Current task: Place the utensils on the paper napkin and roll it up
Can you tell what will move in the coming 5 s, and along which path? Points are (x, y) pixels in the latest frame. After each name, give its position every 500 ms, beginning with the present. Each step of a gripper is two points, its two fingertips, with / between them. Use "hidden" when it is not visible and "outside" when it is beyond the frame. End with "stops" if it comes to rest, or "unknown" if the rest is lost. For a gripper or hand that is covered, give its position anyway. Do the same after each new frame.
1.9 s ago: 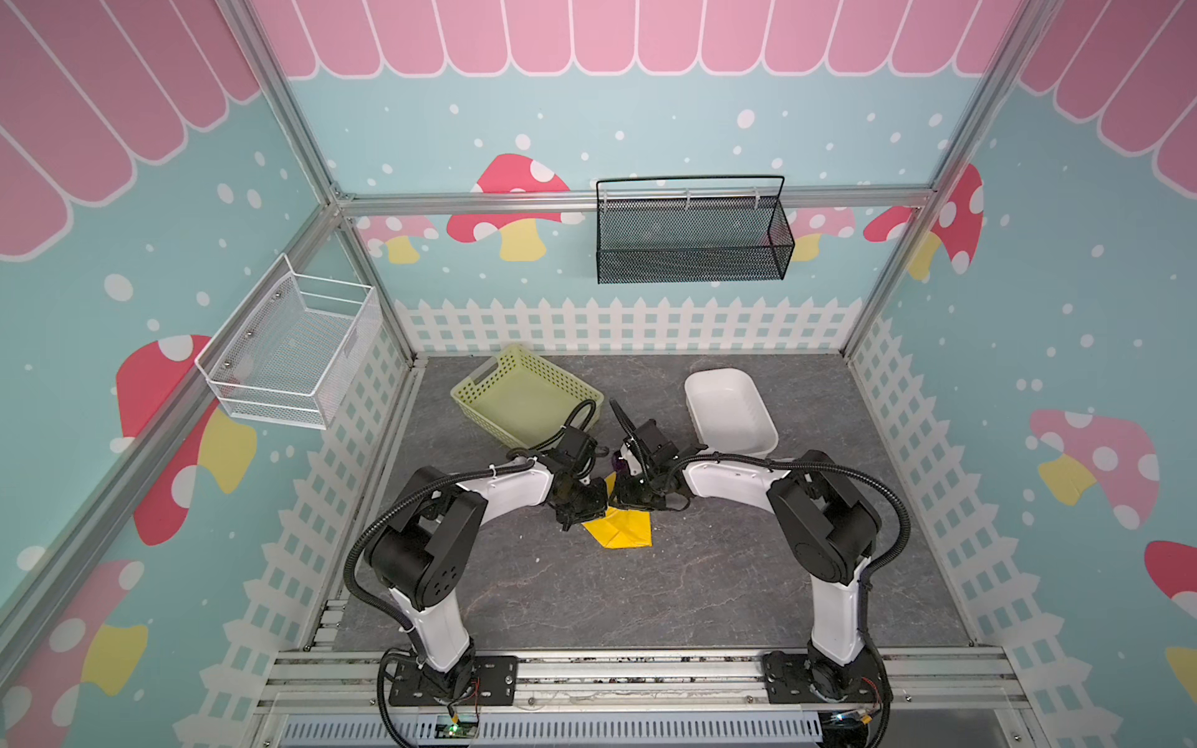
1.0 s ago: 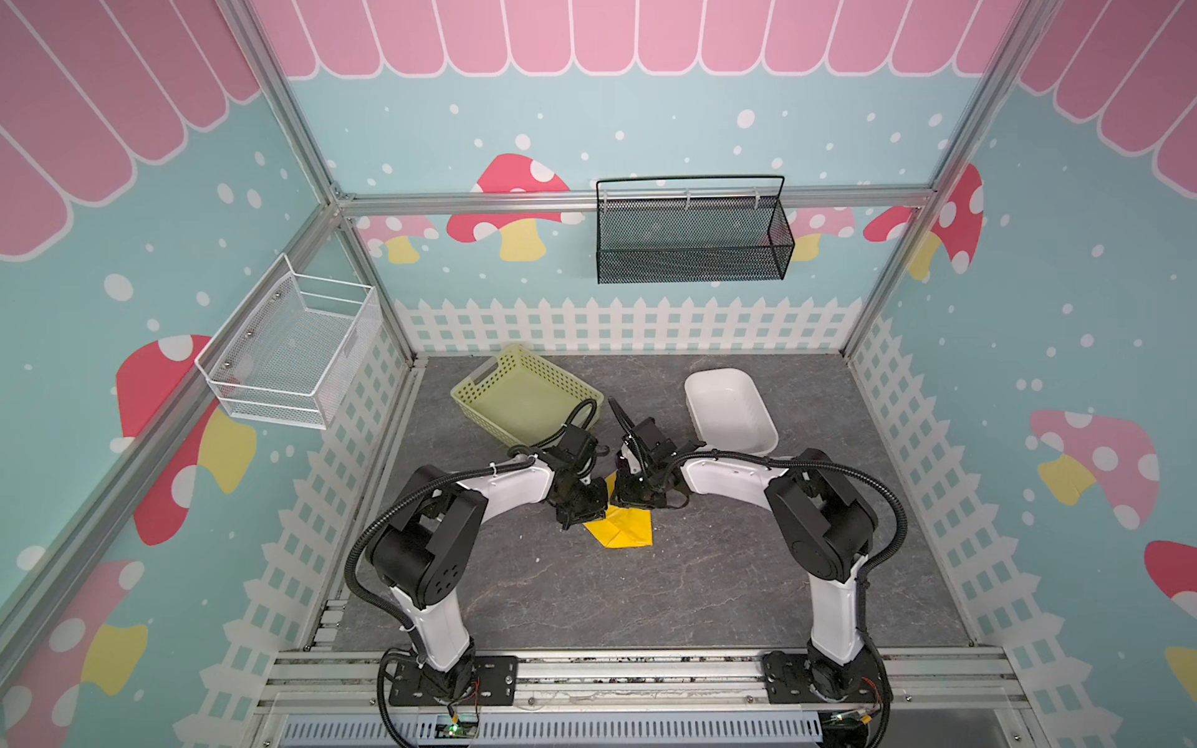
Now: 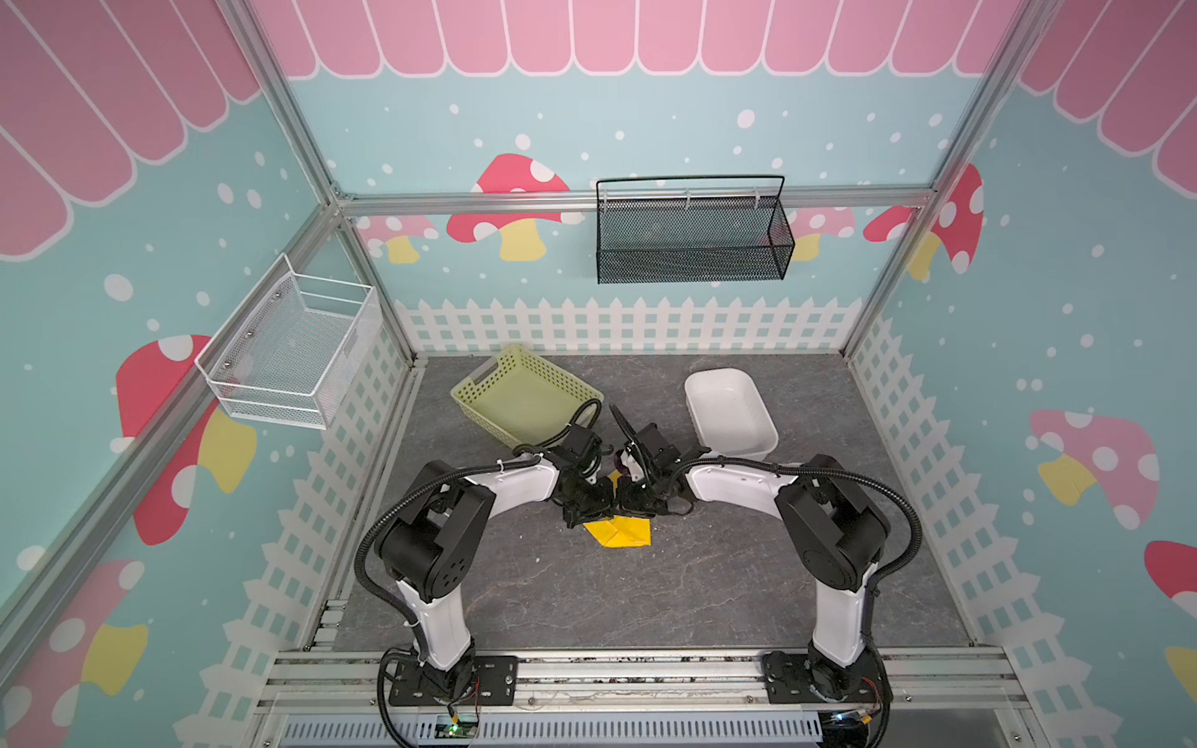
robot's left gripper: (611, 517)/(611, 517) (610, 516)/(611, 516) (610, 516)/(611, 516) (608, 516)/(609, 516) (598, 517)/(601, 517) (550, 515)/(563, 508) (564, 522)/(578, 512) (577, 516)/(589, 506) (578, 506)/(587, 498) (588, 499)/(591, 497) (604, 504)/(605, 504)

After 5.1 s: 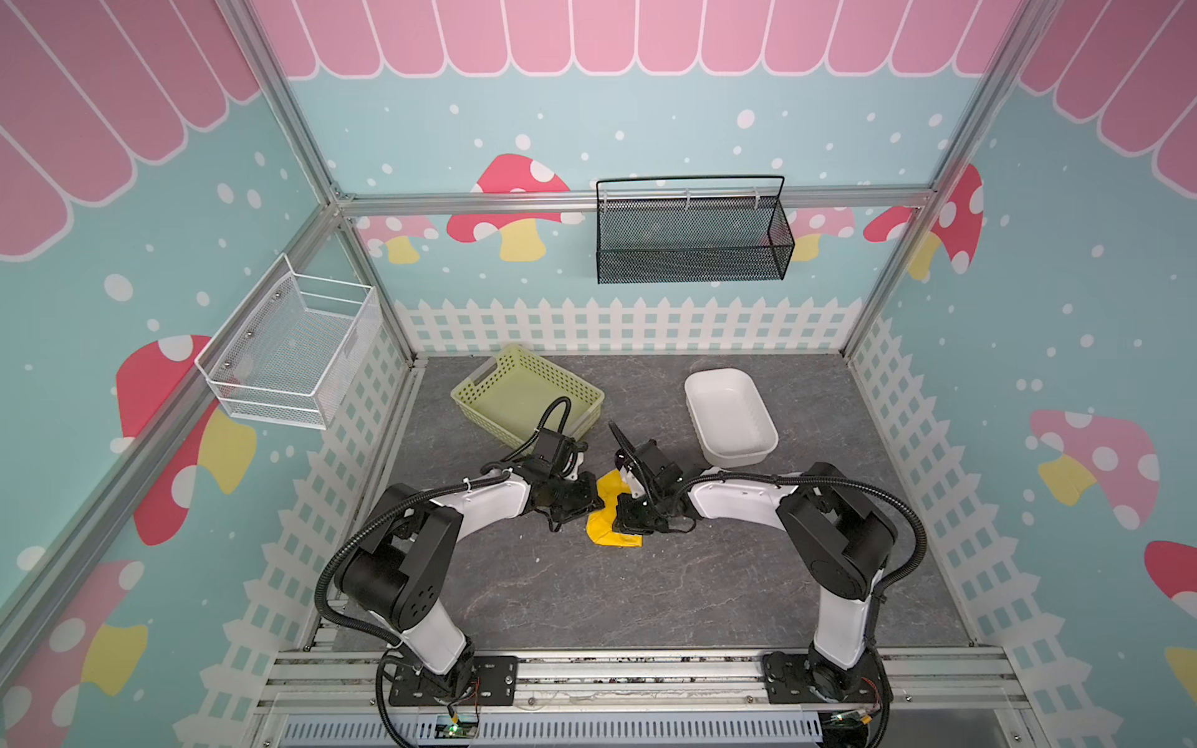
yellow paper napkin: (615, 511) (612, 511) (615, 511) (620, 511) (625, 511) (627, 511) (627, 511) (629, 511) (635, 512) (641, 512) (645, 514)
robot's left gripper: (602, 506)/(603, 505) (581, 504)/(591, 501) (587, 502)/(587, 502) (615, 505)/(615, 505) (629, 511)/(629, 511) (629, 513)/(629, 513) (629, 513)/(629, 513) (633, 509)/(633, 509) (649, 503)/(650, 503) (658, 510)/(659, 510) (666, 513)/(666, 513)
robot's right gripper: (613, 528)/(619, 529) (613, 528)/(619, 529) (613, 528)/(619, 529) (616, 530)/(621, 530) (619, 532)/(624, 533) (637, 544)/(640, 544) (630, 541)/(631, 541) (634, 547)/(636, 548) (634, 547)/(636, 548) (639, 549)/(641, 550) (652, 551)/(654, 552)

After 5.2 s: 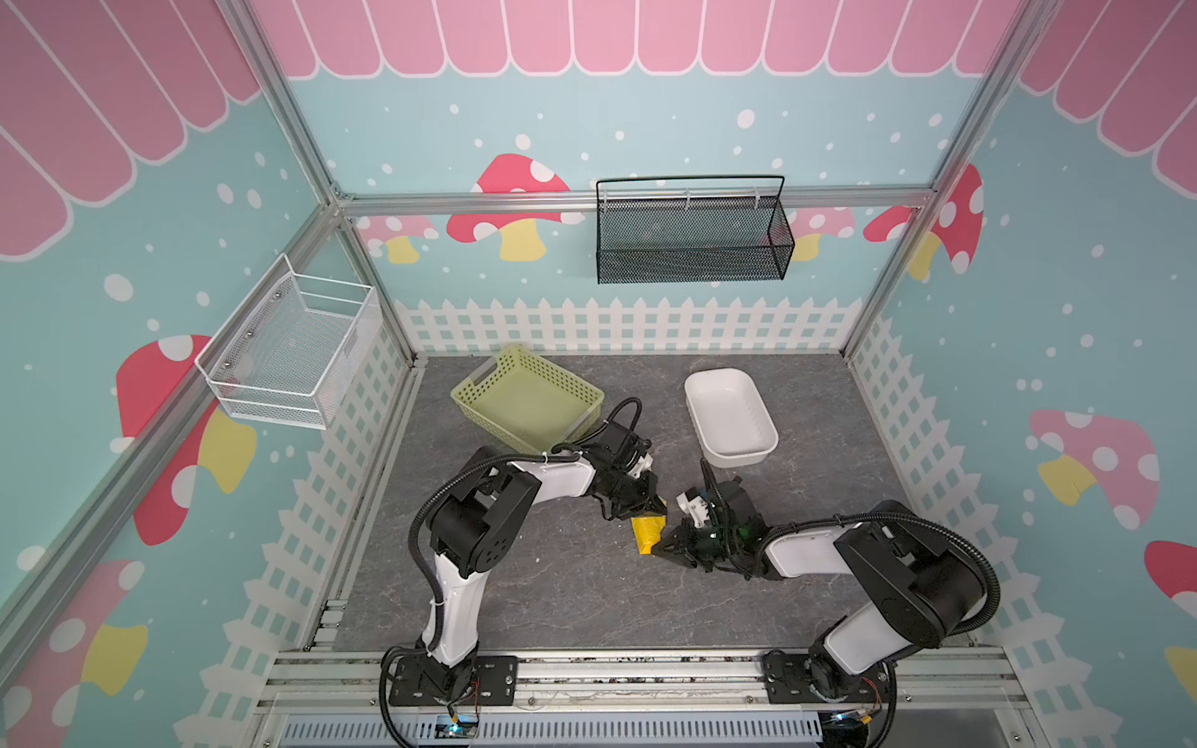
robot's left gripper: (666, 513)/(666, 513) (678, 510)/(678, 510) (679, 518)/(680, 517) (688, 516)/(689, 515) (690, 516)/(690, 515) (690, 516)/(691, 516) (690, 516)/(691, 515) (681, 508)/(689, 504) (662, 483)/(670, 479) (668, 515)/(672, 514) (662, 547)/(665, 546)

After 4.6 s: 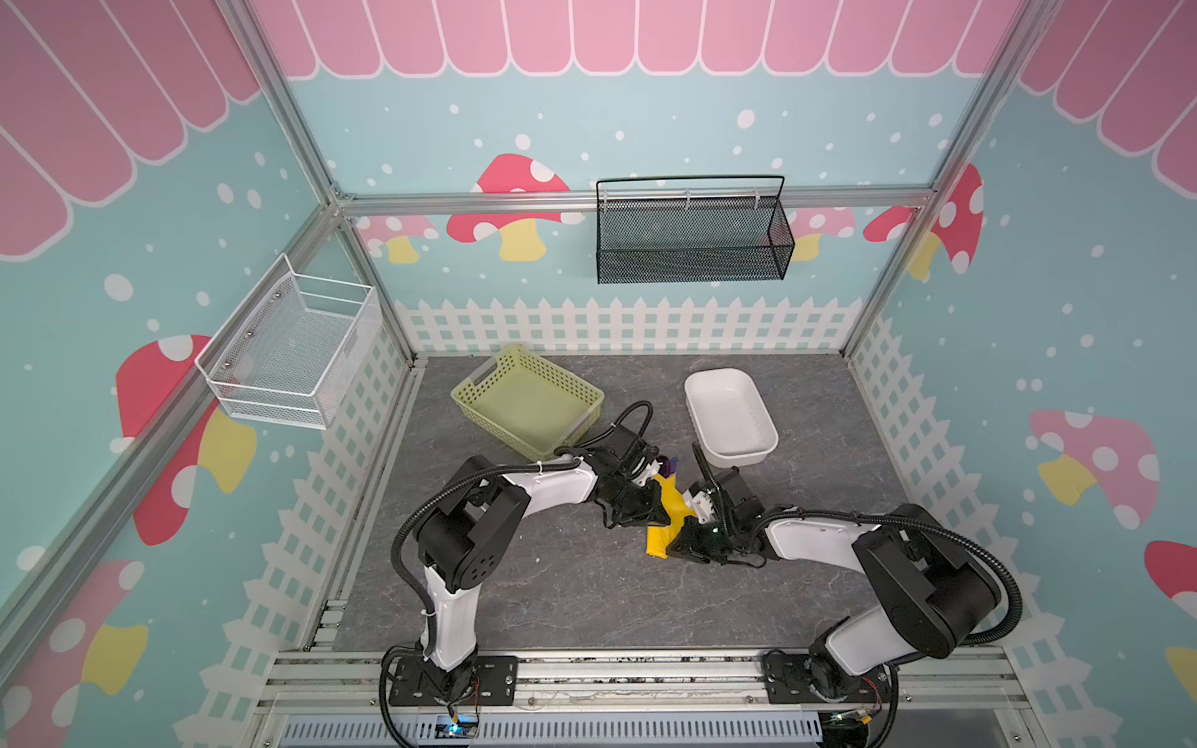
robot's left gripper: (666, 524)/(670, 523) (662, 547)/(664, 547) (661, 547)/(664, 547) (661, 547)/(664, 547) (663, 547)/(665, 547) (655, 525)/(660, 524) (651, 495)/(656, 494) stops
robot's right gripper: (667, 552)/(669, 552) (667, 551)/(669, 551) (670, 504)/(672, 505) (672, 505)/(674, 506) (671, 507)/(673, 508) (665, 503)/(667, 504) (661, 505)/(662, 506) (661, 509)/(663, 509) (650, 514)/(654, 515) (655, 528)/(662, 530) (651, 527)/(661, 530)

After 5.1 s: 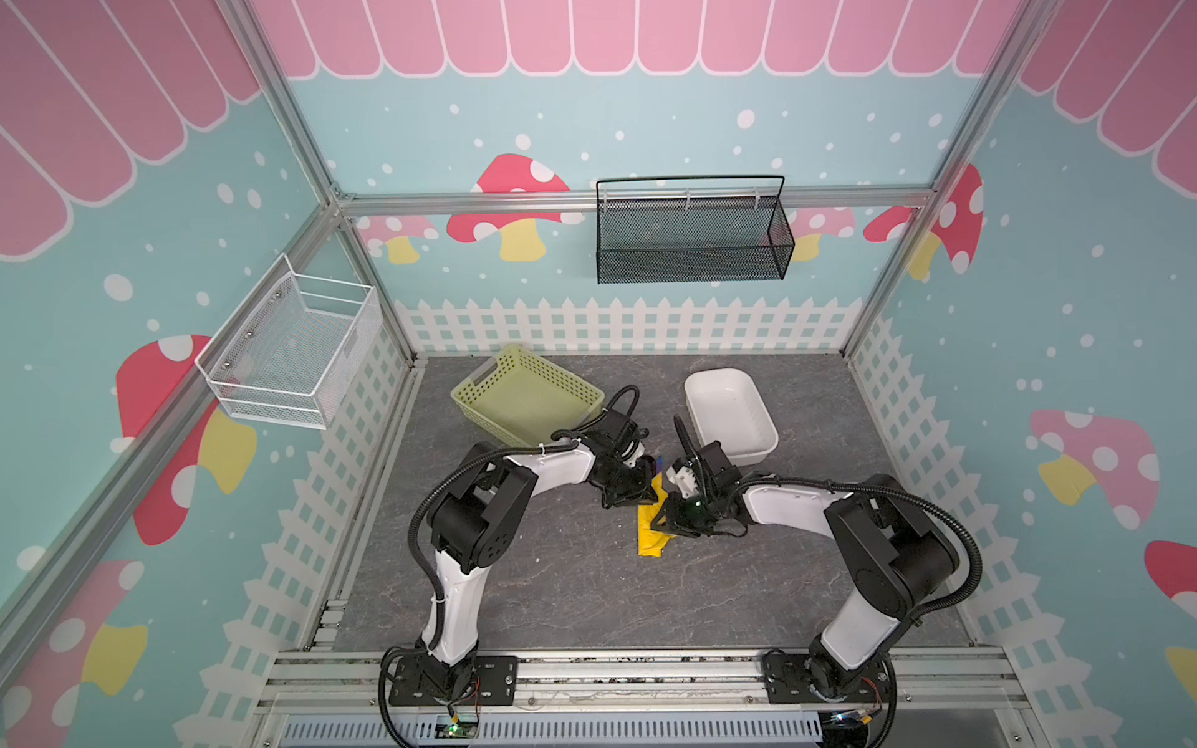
robot's left gripper: (653, 501)/(657, 500) (651, 519)/(655, 518) (650, 548)/(654, 547) (649, 549)/(653, 548) (649, 548)/(653, 547) (633, 532)/(641, 529) (629, 549)/(640, 545) (632, 549)/(643, 545) (636, 542)/(646, 538) (637, 542)/(643, 540) (633, 528)/(643, 524)

